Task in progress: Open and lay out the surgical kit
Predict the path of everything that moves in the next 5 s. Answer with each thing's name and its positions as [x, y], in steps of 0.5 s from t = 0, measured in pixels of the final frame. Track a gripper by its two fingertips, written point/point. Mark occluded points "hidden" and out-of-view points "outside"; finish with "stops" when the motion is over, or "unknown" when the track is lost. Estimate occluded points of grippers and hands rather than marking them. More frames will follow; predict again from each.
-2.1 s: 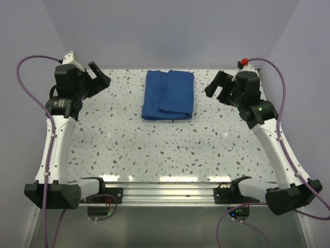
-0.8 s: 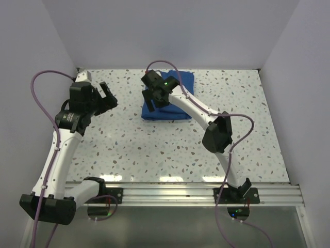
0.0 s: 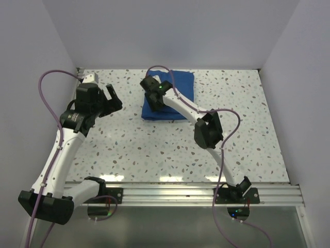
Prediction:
blue surgical drape: [168, 96] [175, 94] [187, 90] [192, 96] [194, 99] [196, 102] [197, 102] [196, 102] [175, 103] stops
robot's left gripper: [104, 109]/[121, 103] [104, 110]/[122, 103] [109, 110]/[127, 104] [120, 104]/[138, 102] [182, 103]/[195, 115] [188, 113]/[199, 124] [188, 114]/[192, 118] [180, 91]/[182, 92] [94, 109]/[112, 104] [109, 92]/[127, 88] [160, 69]/[171, 72]
robot's right gripper: [159, 109]/[170, 104] [165, 104]/[166, 104] [229, 86]/[229, 87] [223, 120]/[239, 120] [224, 106]/[243, 110] [227, 118]/[248, 121] [224, 119]/[244, 121] [219, 119]/[238, 121] [213, 119]/[232, 121] [210, 124]/[229, 126] [209, 127]/[227, 129]

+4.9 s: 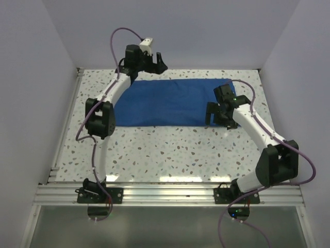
blue surgical drape: [173, 103] [173, 103] [173, 103] [173, 103] [173, 103] [172, 104] [166, 119] stops
robot's left gripper: [155, 65]/[167, 68] [176, 77]/[183, 81] [174, 77]/[184, 81] [175, 83]/[180, 86] [177, 81]/[177, 81] [173, 90]/[173, 90] [144, 162]/[158, 171] [143, 132]/[161, 137] [139, 122]/[157, 126] [136, 123]/[154, 126] [136, 123]/[154, 127]
robot's right gripper: [208, 125]/[227, 128] [212, 135]/[230, 138] [210, 135]/[229, 139] [208, 135]/[226, 138] [207, 134]/[225, 138] [204, 120]/[222, 124] [198, 111]/[214, 116] [180, 104]/[195, 108] [171, 104]/[185, 103] [173, 117]/[185, 116] [179, 115]/[180, 115]

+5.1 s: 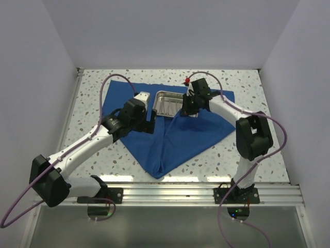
blue surgical drape: [166, 120] [168, 121] [174, 126] [177, 130] [178, 133] [178, 133] stops
robot's left gripper: [136, 122]/[153, 126] [141, 121]/[157, 125] [154, 121]/[169, 126] [155, 123]/[164, 125] [152, 121]/[152, 121] [112, 138]/[114, 137] [101, 155]/[115, 150] [109, 154]/[121, 150] [110, 155]/[121, 150] [110, 157]/[120, 152] [109, 159]/[120, 154]
robot's right gripper: [181, 114]/[181, 114] [214, 136]/[214, 136] [231, 160]/[231, 160] [229, 139]/[246, 153] [223, 133]/[242, 143] [202, 116]/[220, 122] [197, 114]/[215, 119] [202, 95]/[218, 102] [215, 93]/[230, 98] [219, 94]/[226, 97] [219, 98]/[219, 99]

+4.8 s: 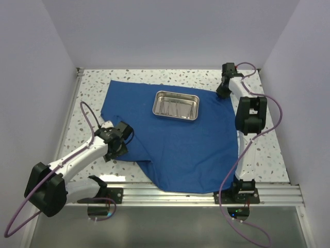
blue surgical drape: [175, 133] [175, 132] [174, 126] [182, 121] [184, 120] [184, 120] [182, 122] [180, 126] stops
steel instrument tray: [176, 105] [175, 104] [174, 99] [180, 94] [181, 93] [182, 93] [183, 93] stops
steel scalpel handle: [177, 109] [177, 108] [175, 103] [181, 97] [182, 96] [183, 96] [183, 97] stops
robot's left gripper: [109, 158]/[120, 154] [110, 158]/[121, 153] [110, 159]/[125, 153] [117, 165]/[130, 160] [123, 152]/[136, 145] [133, 144]/[133, 144] [116, 156]/[116, 156] [103, 169]/[120, 159] [109, 138]/[126, 130] [120, 114]/[136, 109] [140, 90]/[156, 87]
robot's right gripper: [219, 98]/[220, 99] [217, 95]/[217, 95] [214, 83]/[214, 83] [220, 80]/[220, 80] [220, 79]/[220, 79] [221, 80]/[221, 80] [222, 80]/[222, 81] [223, 79]/[224, 79] [228, 71]/[236, 83] [234, 77]/[242, 90] [201, 77]/[215, 84]

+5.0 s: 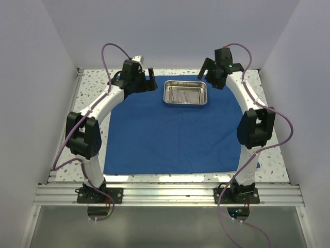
steel instrument tray: [185, 92] [185, 92] [185, 92] [187, 91] [203, 86] [218, 88] [221, 89] stops
steel scalpel handle: [186, 96] [186, 96] [186, 96] [187, 94] [202, 89] [218, 91] [221, 92] stops
robot's left gripper: [141, 89]/[157, 87] [153, 90]/[168, 89] [146, 92]/[161, 92] [139, 95]/[156, 94] [137, 103]/[153, 103] [138, 104]/[154, 104] [141, 102]/[157, 102] [145, 94]/[160, 94] [138, 107]/[154, 107] [136, 110]/[152, 110] [135, 112]/[151, 112]
robot's right gripper: [199, 79]/[213, 86] [203, 89]/[218, 94] [205, 96]/[213, 98] [208, 102]/[208, 102] [222, 94]/[222, 94] [242, 98]/[242, 98] [243, 90]/[258, 93] [214, 82]/[227, 85] [218, 94]/[228, 96] [220, 95]/[225, 96] [222, 94]/[222, 94]

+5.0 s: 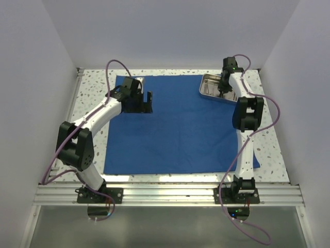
steel scalpel handle: [221, 92] [221, 92] [221, 92] [218, 92] [209, 98] [201, 103] [190, 118] [179, 135] [172, 147] [174, 148] [175, 149]
robot's left gripper: [135, 112]/[151, 112] [137, 113]/[153, 113] [137, 116]/[152, 116] [138, 116]/[153, 116] [139, 113]/[155, 113] [143, 106]/[158, 106] [143, 105]/[158, 105] [141, 104]/[157, 105] [140, 106]/[156, 107] stops
robot's right gripper: [222, 93]/[222, 93] [222, 93]/[223, 93] [222, 94]/[223, 94] [224, 89]/[224, 89] [226, 80]/[226, 80] [202, 96]/[202, 96] [184, 137]/[184, 137] [180, 144]/[180, 144] [170, 150]/[176, 151] [163, 136]/[179, 137] [192, 68]/[208, 72]

